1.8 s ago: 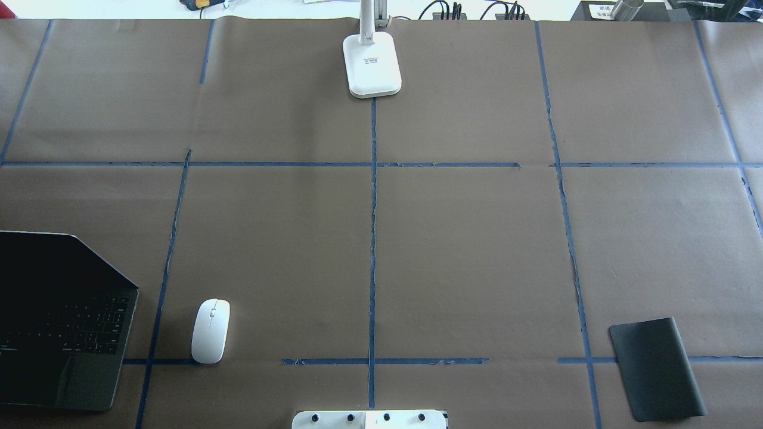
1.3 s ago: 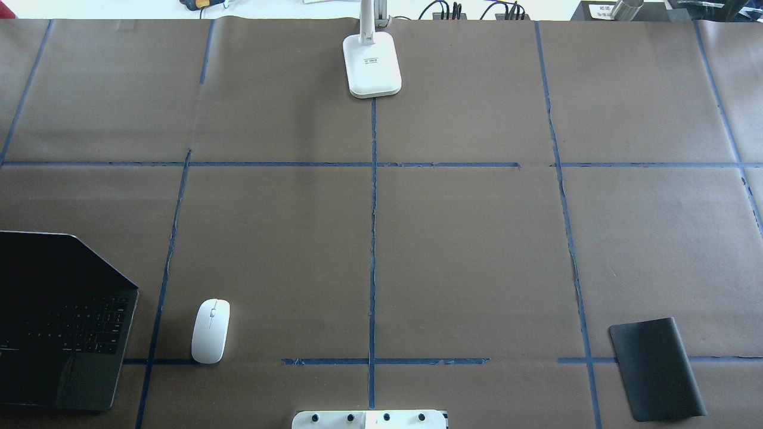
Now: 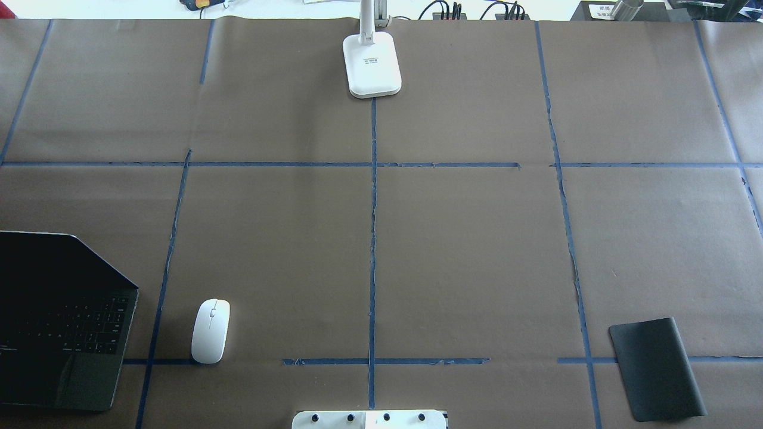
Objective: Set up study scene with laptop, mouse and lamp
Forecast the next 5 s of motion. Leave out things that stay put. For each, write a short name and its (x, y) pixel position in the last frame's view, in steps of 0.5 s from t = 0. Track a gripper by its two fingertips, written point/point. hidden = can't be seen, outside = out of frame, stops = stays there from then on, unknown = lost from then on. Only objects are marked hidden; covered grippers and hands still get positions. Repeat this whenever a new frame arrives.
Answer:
grey open laptop: (55, 321) (55, 321) (55, 321) (55, 321) (55, 321) (55, 321) (55, 321) (55, 321) (55, 318) (66, 303) (84, 281)
robot's left gripper: outside outside outside outside outside outside outside outside outside outside (35, 187)/(37, 185)

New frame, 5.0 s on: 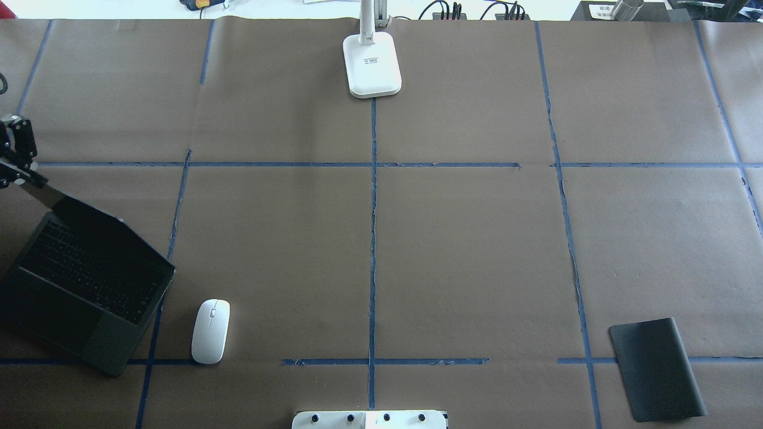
grey open laptop: (85, 280) (170, 191) (247, 159) (323, 143) (339, 136) (355, 129) (360, 119) stops
robot's left gripper: (39, 183)/(41, 181) (126, 102)/(127, 100) (224, 77)/(225, 75) (308, 65)/(309, 62) (344, 55)/(344, 53) (351, 53)/(351, 50) (347, 67)/(349, 41) (286, 114)/(296, 60) (210, 162)/(237, 109) (194, 170)/(224, 119) (181, 177)/(214, 127)
robot's right gripper: outside outside outside outside outside outside outside outside (760, 193)/outside (704, 216)/(741, 205) (690, 258)/(713, 239)

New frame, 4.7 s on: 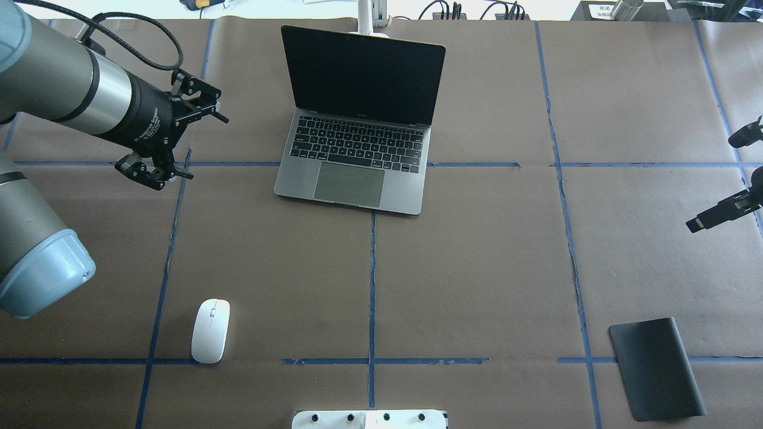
black mouse pad: (657, 369) (657, 369) (657, 369) (657, 369) (657, 369) (657, 367) (657, 364) (657, 361) (639, 289) (604, 211) (534, 141)
robot's right gripper: (692, 229)/(724, 214) (692, 273)/(714, 258) (687, 297)/(717, 295) (680, 318)/(716, 318) (668, 335)/(703, 337) (659, 341)/(689, 343) (665, 344)/(674, 344) (672, 337)/(672, 337) (677, 280)/(678, 280) (625, 186)/(625, 186) (545, 114)/(546, 115)

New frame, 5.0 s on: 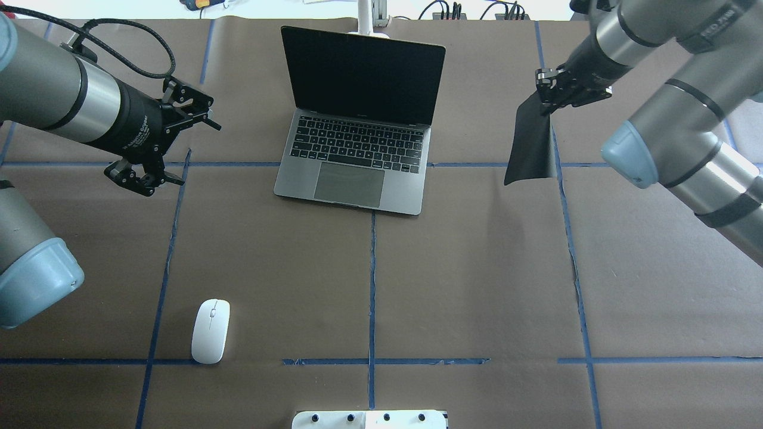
black mouse pad: (532, 139) (493, 150) (469, 154) (468, 148) (468, 142) stops
robot's left gripper: (180, 178)/(213, 128) (173, 176)/(207, 127) (170, 176)/(205, 126) (170, 176)/(205, 126) (169, 176)/(204, 126) (165, 178)/(200, 127) (160, 181)/(195, 129) (145, 214)/(183, 165) (146, 297)/(198, 269) (159, 333)/(213, 322) (173, 329)/(223, 327)
robot's right gripper: (541, 114)/(542, 114) (498, 120)/(498, 120) (475, 124)/(476, 124) (478, 125)/(479, 125) (478, 113)/(478, 113) (467, 112)/(476, 111) (464, 90)/(505, 91) (523, 80)/(566, 84) (597, 81)/(641, 86) (629, 104)/(673, 108) (635, 110)/(680, 114)

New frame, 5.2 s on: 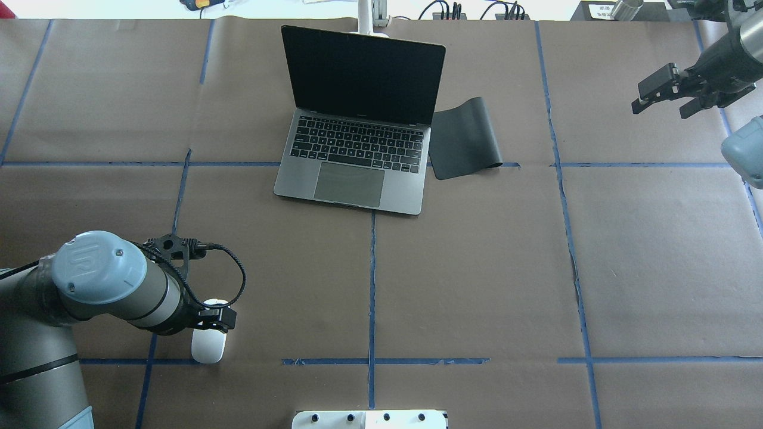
white computer mouse: (211, 331) (211, 331) (211, 331) (216, 330) (244, 294) (322, 243) (391, 202) (430, 172) (449, 151) (461, 132) (461, 132)
robot's left gripper: (175, 328)/(225, 327) (185, 325)/(232, 326) (189, 326)/(235, 326) (204, 325)/(233, 325) (232, 290)/(262, 290) (310, 238)/(340, 239) (381, 196)/(410, 197) (421, 163)/(448, 163) (433, 143)/(460, 143) (445, 123)/(472, 122) (450, 113)/(480, 111)
robot's right gripper: (635, 110)/(680, 114) (634, 110)/(679, 114) (634, 110)/(678, 114) (633, 110)/(677, 114) (632, 110)/(677, 114) (635, 112)/(680, 116) (640, 117)/(685, 121) (672, 129)/(718, 135) (708, 157)/(757, 164) (712, 162)/(762, 170) (714, 164)/outside

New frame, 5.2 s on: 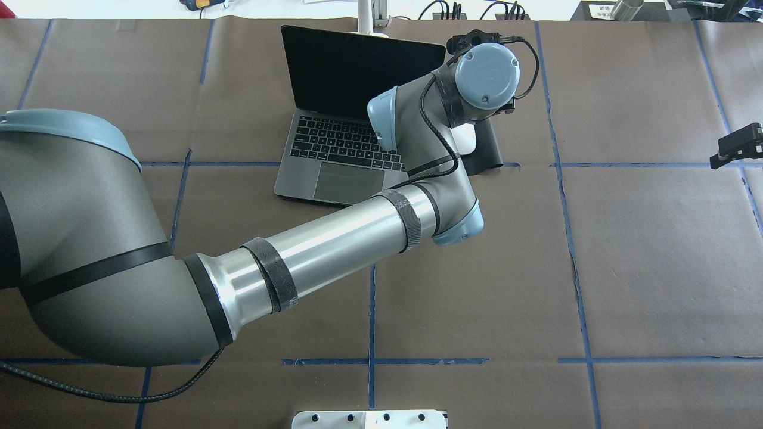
robot's left gripper: (447, 113)/(485, 111) (448, 111)/(493, 107) (381, 128)/(428, 126) (210, 146)/(256, 155) outside/(37, 177) outside outside outside outside outside outside
robot's right gripper: (714, 164)/outside (721, 166)/outside (754, 174)/outside outside outside outside outside outside outside stops

